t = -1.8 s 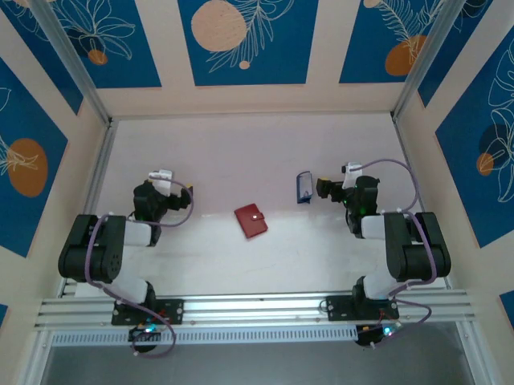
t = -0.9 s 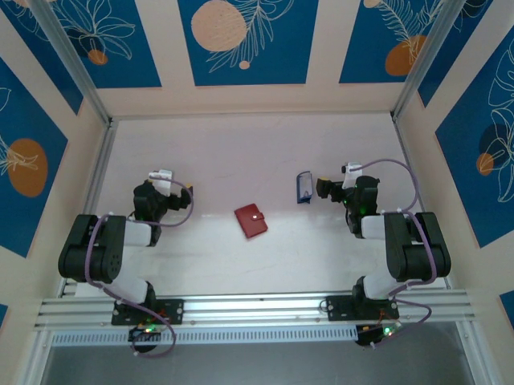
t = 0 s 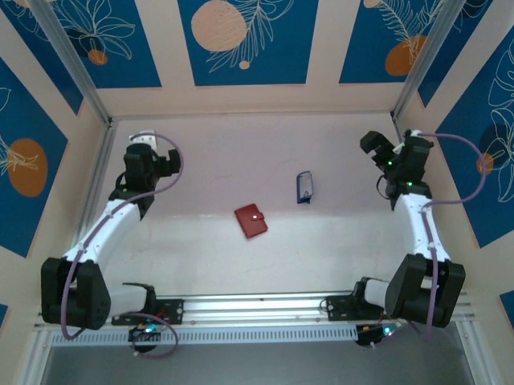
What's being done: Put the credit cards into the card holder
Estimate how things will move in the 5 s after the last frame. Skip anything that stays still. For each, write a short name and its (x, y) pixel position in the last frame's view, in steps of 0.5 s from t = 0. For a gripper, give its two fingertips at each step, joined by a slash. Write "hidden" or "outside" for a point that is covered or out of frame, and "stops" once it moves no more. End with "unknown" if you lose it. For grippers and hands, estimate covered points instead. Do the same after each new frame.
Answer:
robot's left gripper: (143, 155)/(173, 151) (216, 194)/(227, 193) (240, 205)/(241, 205) (241, 213)/(241, 213) (242, 213)/(242, 213) (242, 213)/(242, 213) (242, 212)/(242, 212) (244, 213)/(244, 213) stops
robot's right gripper: (366, 138)/(386, 155) (295, 186)/(311, 190) (259, 209)/(269, 208) (251, 214)/(263, 211) (251, 216)/(261, 213) (253, 215)/(257, 214) (261, 213)/(262, 213) (274, 210)/(282, 209) (258, 202)/(259, 202) (270, 212)/(270, 212) (266, 212)/(266, 212)

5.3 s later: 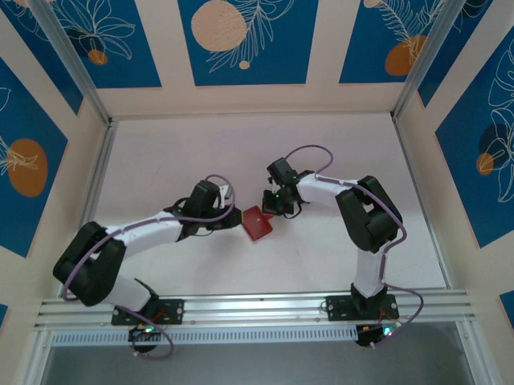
red card holder: (256, 223) (255, 225) (255, 224) (255, 224) (251, 226) (244, 232) (252, 227) stops
robot's left gripper: (242, 218)/(243, 218) (241, 234)/(241, 234) (244, 232)/(244, 232) (242, 232)/(242, 232) (223, 227)/(223, 227) (217, 224)/(217, 224) (229, 229)/(229, 229) (234, 225)/(234, 225) stops
robot's right gripper: (266, 212)/(266, 212) (264, 214)/(264, 215) (261, 212)/(262, 212) (253, 213)/(253, 213) (244, 218)/(244, 218) (235, 231)/(235, 231) (241, 227)/(241, 227) (252, 209)/(252, 209) (265, 209)/(265, 209) (259, 214)/(259, 214) (250, 220)/(251, 220)

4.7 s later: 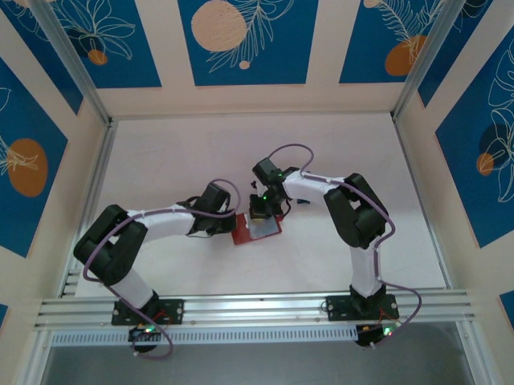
robot's left gripper: (235, 226)/(235, 226) (234, 226)/(235, 226) (230, 226)/(233, 226) (229, 229)/(232, 229) (230, 237)/(230, 237) (232, 235)/(232, 235) (233, 233)/(233, 233) (233, 233)/(233, 233) (221, 231)/(221, 231) (237, 225)/(237, 225) (240, 230)/(240, 230)
robot's right gripper: (253, 218)/(253, 218) (250, 220)/(250, 220) (245, 221)/(248, 222) (238, 220)/(243, 222) (236, 225)/(242, 227) (237, 224)/(244, 226) (255, 232)/(263, 233) (242, 233)/(251, 234) (242, 232)/(247, 233) (245, 229)/(250, 229) (255, 224)/(259, 225)

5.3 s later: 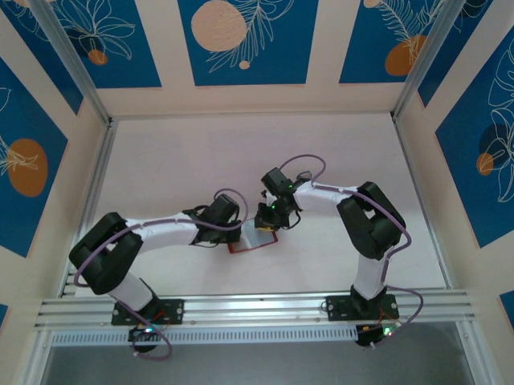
red card holder: (251, 236) (251, 235) (253, 233) (256, 232) (257, 231) stops
robot's right gripper: (258, 227)/(262, 228) (260, 226)/(263, 228) (261, 225)/(265, 226) (266, 215)/(273, 217) (307, 181)/(312, 183) (314, 176)/(318, 179) (312, 172)/(315, 175) (311, 173)/(314, 175) (311, 174)/(312, 174) (315, 171)/(315, 171) (319, 170)/(319, 170)

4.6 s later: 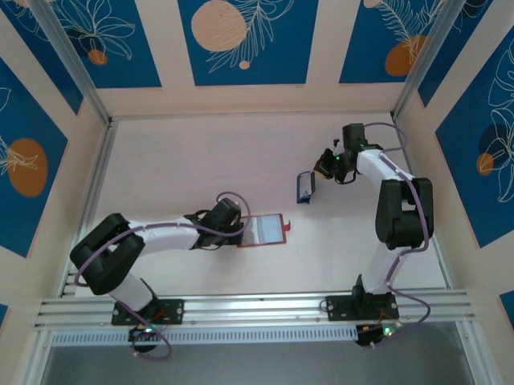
black credit card: (312, 182) (315, 181) (312, 181) (300, 189) (280, 207) (263, 221) stops
robot's right gripper: (316, 170)/(316, 170) (319, 169)/(319, 169) (320, 167)/(320, 167) (297, 178)/(297, 178) (274, 207)/(274, 207) (266, 207)/(266, 207) (265, 204)/(265, 204) (268, 208)/(268, 208) stops

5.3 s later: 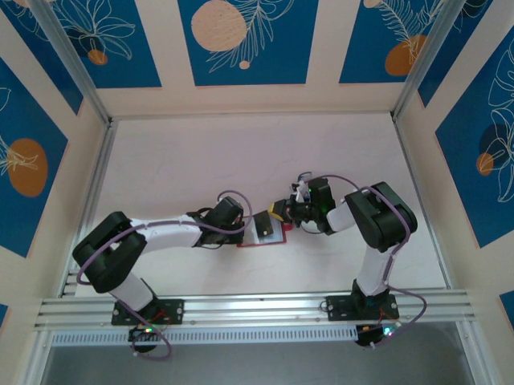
robot's left gripper: (240, 235)/(240, 235) (240, 235)/(240, 235) (240, 235)/(240, 235) (240, 235)/(240, 235) (240, 235)/(240, 235) (244, 232)/(244, 232) (253, 226)/(253, 226) stops
robot's right gripper: (269, 210)/(269, 210) (268, 217)/(268, 217) (266, 216)/(266, 216) (264, 215)/(264, 215) (264, 217)/(265, 217) (266, 219)/(271, 221) (268, 223)/(273, 225) (267, 222)/(274, 225) (263, 226)/(270, 228) (264, 225)/(268, 227) (265, 227)/(265, 227)

